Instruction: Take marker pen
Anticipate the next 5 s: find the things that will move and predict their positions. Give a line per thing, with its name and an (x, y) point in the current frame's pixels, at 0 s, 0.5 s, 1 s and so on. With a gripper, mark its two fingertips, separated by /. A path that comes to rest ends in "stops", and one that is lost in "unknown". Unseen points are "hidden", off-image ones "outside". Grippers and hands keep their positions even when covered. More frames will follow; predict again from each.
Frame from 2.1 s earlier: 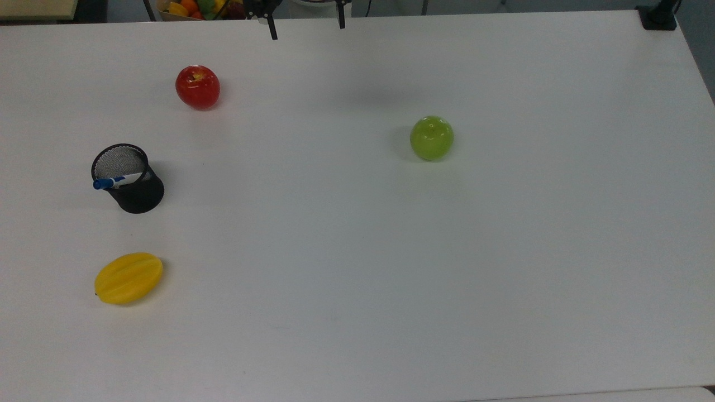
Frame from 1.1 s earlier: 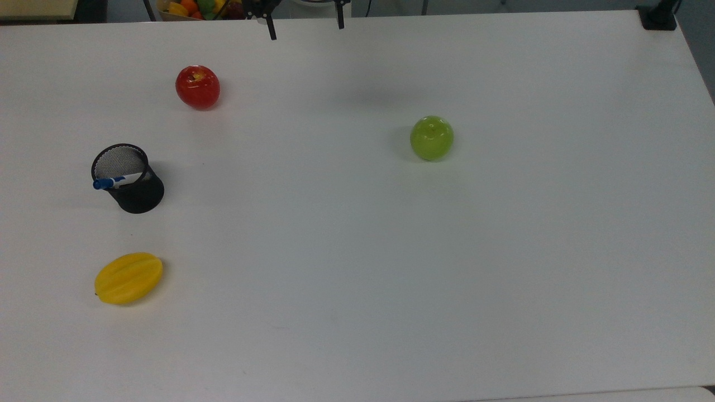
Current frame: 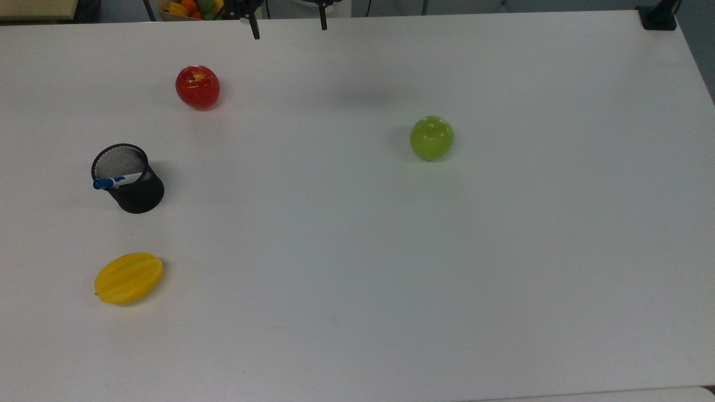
blue and white marker pen: (123, 180) (123, 180) (123, 180) (123, 180) (123, 180) (123, 180) (122, 180) (122, 179) (93, 165) (81, 114) (180, 101)
gripper: (260, 38)/(321, 30) (216, 26)/(280, 23) (123, 31)/(187, 39) (64, 77)/(118, 93) (62, 130)/(102, 143) (70, 171)/(105, 183) (83, 186)/(107, 194) (93, 190)/(102, 193) (65, 172)/(74, 175) (42, 112)/(53, 116) (150, 107)/(161, 109)

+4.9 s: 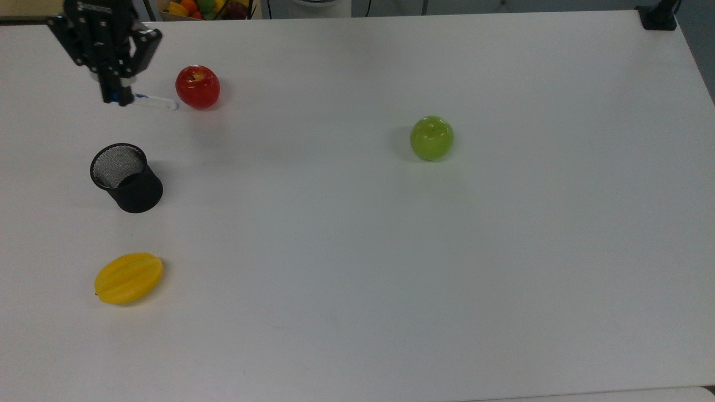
blue and white marker pen: (145, 99) (269, 108) (346, 134) (395, 152) (410, 168) (409, 186) stops
gripper: (113, 103)/(124, 105) (254, 119)/(266, 119) (344, 160)/(354, 159) (394, 180)/(403, 178) (412, 197)/(421, 195) (407, 208)/(422, 206) (387, 208)/(435, 200) (341, 134)/(398, 130) (295, 29)/(357, 28) outside (261, 15)/(323, 10)

